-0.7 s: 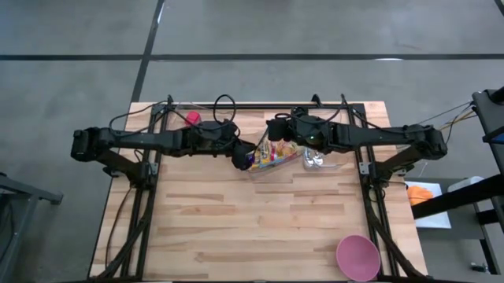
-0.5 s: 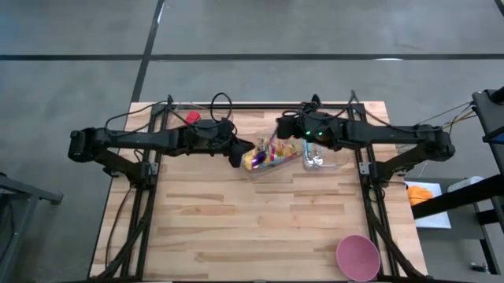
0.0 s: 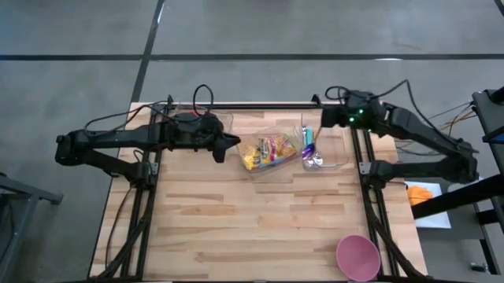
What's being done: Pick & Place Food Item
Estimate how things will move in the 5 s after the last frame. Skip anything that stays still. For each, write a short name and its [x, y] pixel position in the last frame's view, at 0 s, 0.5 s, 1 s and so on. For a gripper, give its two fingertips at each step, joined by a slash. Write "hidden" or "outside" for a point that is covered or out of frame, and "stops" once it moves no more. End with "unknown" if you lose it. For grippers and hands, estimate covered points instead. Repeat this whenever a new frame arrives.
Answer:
iridescent purple spoon: [315, 139] [318, 143] [321, 148] stops
robot's left gripper: [240, 139]/[241, 141] [236, 140]/[237, 142] [224, 139]/[226, 141] [224, 138]/[226, 140] [224, 138]/[226, 140] [224, 138]/[226, 140] [218, 134]/[220, 137] [209, 144]/[210, 147] [208, 158]/[209, 162] stops
robot's right gripper: [322, 112]/[322, 112] [325, 117]/[325, 117] [315, 127]/[315, 127] [311, 132]/[311, 132] [312, 129]/[312, 129] [309, 132]/[316, 130] [307, 123]/[314, 119] [313, 134]/[316, 128] [315, 153]/[318, 145] [315, 170]/[314, 162] [319, 173]/[317, 164]

